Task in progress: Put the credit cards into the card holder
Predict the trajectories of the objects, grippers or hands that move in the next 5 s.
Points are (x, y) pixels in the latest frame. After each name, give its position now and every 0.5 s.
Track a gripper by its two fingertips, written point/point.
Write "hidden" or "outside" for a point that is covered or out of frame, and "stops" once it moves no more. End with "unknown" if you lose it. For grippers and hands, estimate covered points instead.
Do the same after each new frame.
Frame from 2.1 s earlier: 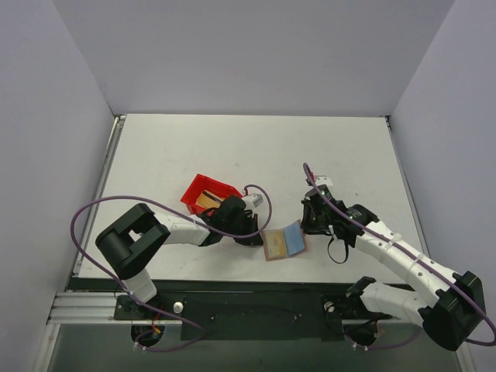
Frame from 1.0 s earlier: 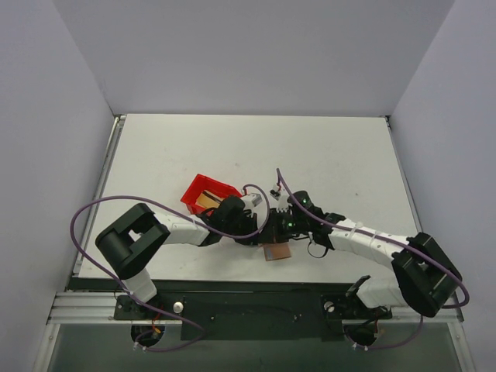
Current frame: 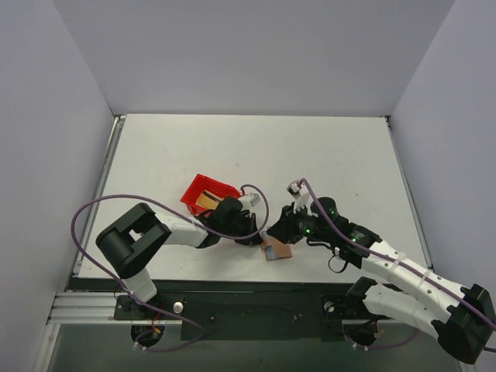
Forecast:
brown leather card holder: (276, 243) (276, 244) (275, 243) (272, 241) (270, 240) (270, 239) (270, 239) (270, 239) (272, 238) (283, 231) (307, 226)
robot's left gripper: (262, 242)/(262, 242) (262, 241)/(262, 241) (258, 241)/(258, 241) (266, 236)/(266, 236) (269, 232)/(269, 232) (264, 241)/(264, 241) (262, 241)/(262, 241) (262, 241)/(262, 241) (262, 241)/(262, 241) (252, 236)/(252, 236) (251, 228)/(251, 228)
robot's right gripper: (267, 231)/(271, 229) (278, 237)/(281, 237) (273, 243)/(275, 243) (269, 240)/(272, 240) (267, 239)/(270, 239) (267, 239)/(269, 239) (271, 235)/(280, 234) (278, 238)/(288, 238) (271, 239)/(276, 240) (287, 223)/(289, 223) (309, 215)/(313, 215)

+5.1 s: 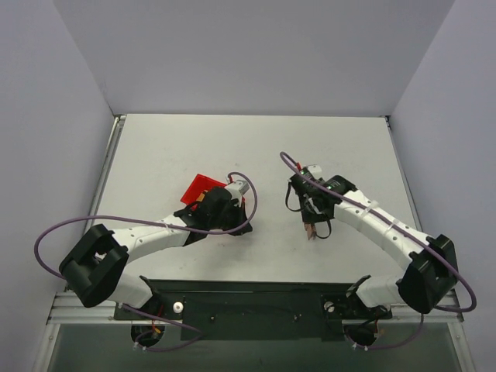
brown leather card holder: (310, 226) (308, 231) (299, 236) (289, 238) (284, 239) stops
robot's left gripper: (251, 228)/(251, 228) (249, 227)/(249, 227) (246, 229)/(246, 229) (242, 229)/(242, 229) (261, 221)/(261, 221) (275, 228)/(275, 228) (281, 235)/(281, 235) stops
robot's right gripper: (311, 220)/(314, 219) (305, 228)/(308, 227) (296, 234)/(300, 233) (267, 242)/(277, 239) (299, 219)/(304, 220) (313, 221)/(320, 223) (309, 224)/(315, 227) (307, 225)/(313, 228) (302, 225)/(308, 228) (297, 227)/(302, 230) (292, 227)/(296, 230)

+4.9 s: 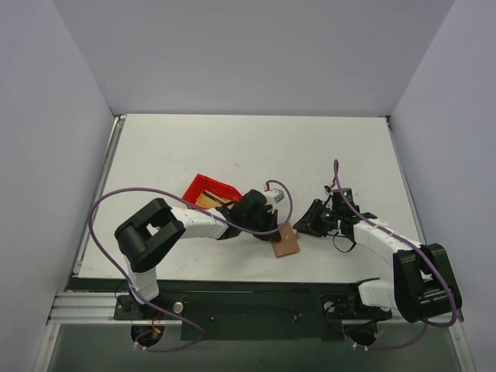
robot's left gripper: (280, 238)/(280, 238) (280, 238)/(280, 238) (279, 238)/(279, 238) (279, 238)/(279, 238) (279, 238)/(279, 238) (279, 238)/(279, 238) (279, 238)/(279, 238) (279, 238)/(279, 238) (279, 238)/(279, 238) (279, 238)/(279, 238) (277, 220)/(277, 220)
robot's right gripper: (293, 227)/(297, 229) (284, 231)/(288, 234) (288, 220)/(293, 222) (298, 227)/(302, 228) (291, 233)/(294, 235) (288, 234)/(290, 235) (287, 236)/(289, 237) (285, 236)/(287, 236) (284, 236)/(287, 236) (285, 236)/(288, 236) (296, 216)/(302, 217)

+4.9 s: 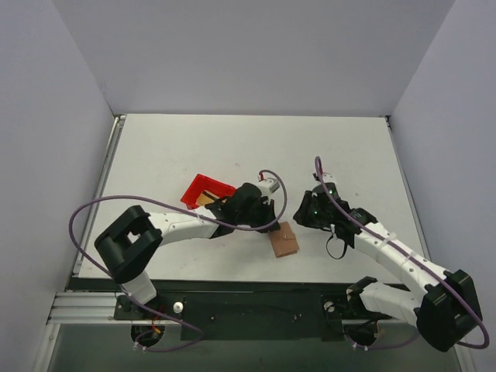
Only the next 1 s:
robot's left gripper: (279, 227)/(279, 227) (214, 180)/(234, 182) (188, 197)/(212, 196)
robot's right gripper: (294, 217)/(298, 218) (303, 209)/(321, 212) (301, 207)/(329, 213)

